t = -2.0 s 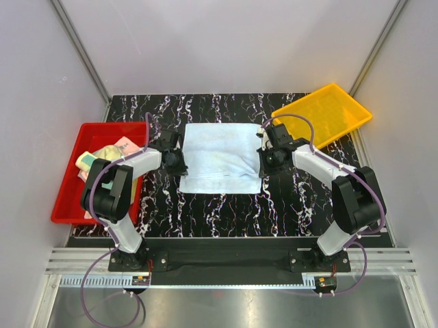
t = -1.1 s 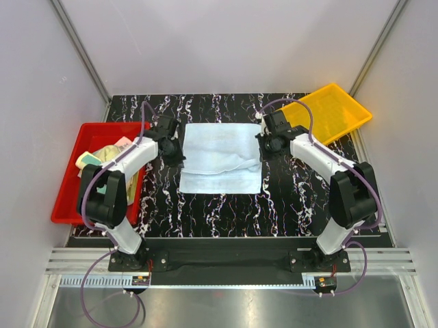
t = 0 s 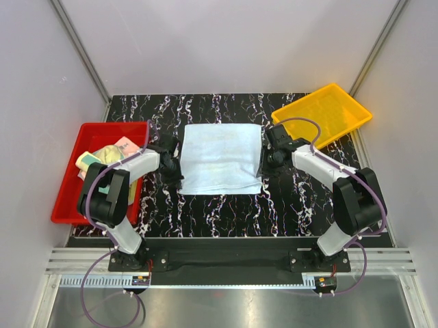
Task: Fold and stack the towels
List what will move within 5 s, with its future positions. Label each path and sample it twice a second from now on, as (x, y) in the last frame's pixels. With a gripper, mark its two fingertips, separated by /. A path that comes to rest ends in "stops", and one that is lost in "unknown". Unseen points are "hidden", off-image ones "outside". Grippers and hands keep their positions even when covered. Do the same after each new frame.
robot's left gripper: (181, 188)/(181, 188) (181, 188)/(181, 188) (181, 188)/(181, 188) (178, 189)/(178, 189) (178, 187)/(178, 187) (178, 192)/(178, 192) (173, 194)/(180, 193) (175, 198)/(183, 195) (179, 197)/(183, 196) (182, 196)/(182, 196) (188, 182)/(188, 182)
robot's right gripper: (257, 175)/(263, 177) (257, 185)/(263, 188) (259, 188)/(261, 189) (259, 187)/(259, 187) (260, 186)/(260, 186) (260, 197)/(260, 197) (258, 194)/(263, 196) (257, 194)/(263, 196) (254, 193)/(259, 195) (259, 195)/(259, 195) (263, 182)/(263, 182)

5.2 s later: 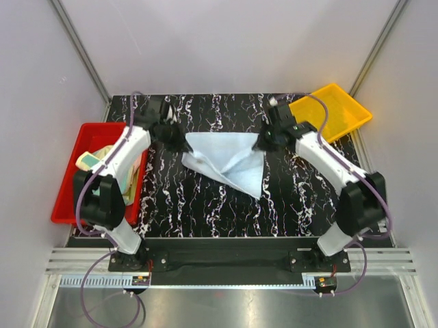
light blue towel: (228, 157) (222, 157) (219, 156) (218, 157) (219, 160) (219, 165) (222, 171) (223, 172) (223, 172) (226, 155) (230, 131)
robot's left gripper: (191, 151)/(191, 151) (184, 183)/(184, 183) (185, 183)/(185, 183) (185, 183)/(185, 183) (185, 183)/(185, 183) (183, 179)/(183, 179) (182, 197)/(182, 197) (181, 197)/(181, 197) (182, 195)/(182, 195) (185, 187)/(185, 187) (194, 149)/(194, 149)
robot's right gripper: (254, 149)/(254, 149) (251, 180)/(251, 180) (232, 187)/(233, 187) (235, 191)/(240, 194) (234, 190)/(240, 194) (246, 192)/(246, 192) (252, 208)/(258, 208) (252, 209)/(261, 211) (253, 207)/(253, 207) (264, 206)/(264, 206) (251, 148)/(251, 148)

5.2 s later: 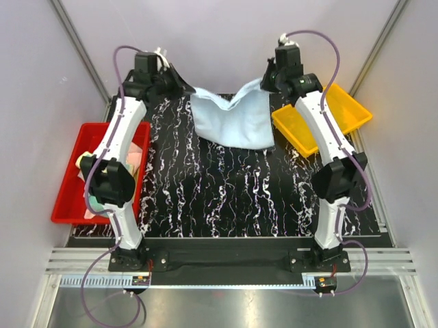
light blue towel: (232, 120) (229, 148) (228, 165) (228, 174) (229, 177) (228, 177) (228, 176) (227, 176) (228, 173) (227, 160) (226, 167)
robot's left gripper: (194, 91)/(194, 91) (190, 137)/(190, 137) (185, 204)/(186, 203) (185, 175)/(192, 172) (203, 142)/(206, 141) (193, 143)/(199, 142) (189, 133)/(197, 134) (189, 139)/(195, 141) (191, 139)/(191, 139) (187, 123)/(187, 123) (186, 136)/(186, 136)
robot's right gripper: (261, 83)/(261, 83) (267, 134)/(267, 134) (269, 204)/(269, 204) (267, 191)/(271, 192) (255, 143)/(258, 143) (262, 141)/(266, 140) (258, 138)/(263, 135) (261, 139)/(263, 137) (262, 136)/(262, 136) (263, 121)/(263, 121) (266, 133)/(266, 133)

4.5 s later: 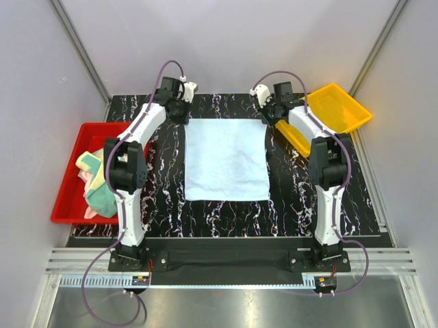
light blue towel: (227, 160) (226, 167) (226, 173) (226, 179) stops
robot's left gripper: (187, 123)/(187, 123) (186, 136)/(186, 136) (184, 150)/(184, 150) (186, 177)/(186, 177) (179, 181)/(186, 183) (187, 181)/(195, 180) (180, 196)/(188, 194) (181, 193)/(190, 190) (181, 196)/(189, 193) (186, 194)/(187, 194) (186, 192)/(186, 192)
robot's right gripper: (264, 121)/(264, 121) (265, 134)/(265, 134) (265, 153)/(265, 153) (265, 176)/(265, 176) (267, 188)/(269, 186) (259, 182)/(263, 181) (261, 190)/(266, 190) (270, 190)/(276, 192) (266, 193)/(272, 195) (268, 193)/(268, 193) (268, 193)/(268, 193)

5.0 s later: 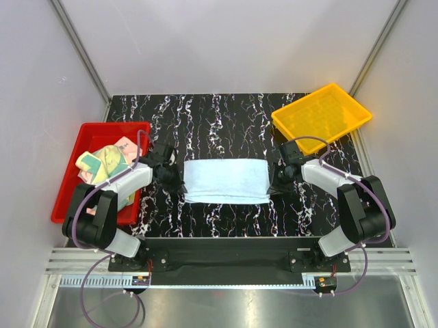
light blue towel: (227, 181) (227, 182) (227, 182) (227, 182) (227, 182) (229, 185) (228, 191) (228, 196) stops
robot's left gripper: (186, 192)/(186, 192) (185, 193)/(185, 193) (185, 192)/(186, 192) (184, 191)/(188, 189) (186, 190)/(186, 190) (189, 196)/(189, 196) (187, 189)/(187, 189) (183, 212)/(183, 212) (179, 210)/(187, 207) (189, 191)/(197, 189) (185, 192)/(193, 189)
robot's right gripper: (268, 193)/(268, 193) (269, 192)/(269, 192) (268, 190)/(269, 191) (268, 190)/(268, 190) (268, 189)/(268, 189) (271, 193)/(271, 193) (269, 186)/(269, 186) (274, 213)/(274, 213) (273, 205)/(278, 207) (264, 195)/(274, 199) (258, 189)/(270, 193)

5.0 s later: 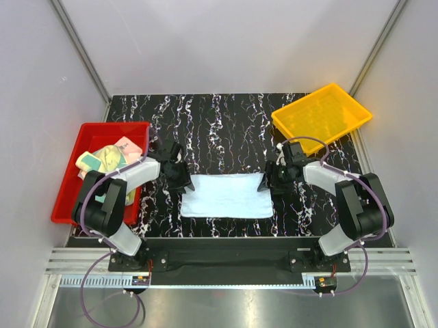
light blue towel: (227, 196) (224, 198) (223, 198) (236, 187) (268, 165) (291, 141) (303, 128) (313, 122) (318, 119) stops
robot's left gripper: (185, 192)/(193, 189) (182, 194)/(190, 190) (170, 158)/(180, 154) (164, 157)/(175, 154) (162, 157)/(174, 155) (159, 157)/(173, 154) (162, 156)/(176, 152) (168, 156)/(182, 152) (169, 154)/(182, 149) (156, 147)/(171, 142) (104, 173)/(117, 163)
robot's right gripper: (258, 189)/(270, 193) (258, 194)/(266, 196) (257, 196)/(262, 198) (268, 177)/(268, 177) (295, 146)/(295, 146) (320, 114)/(320, 114) (332, 105)/(332, 105) (337, 99)/(337, 99) (336, 101)/(349, 96) (308, 90)/(331, 87) (243, 124)/(263, 125)

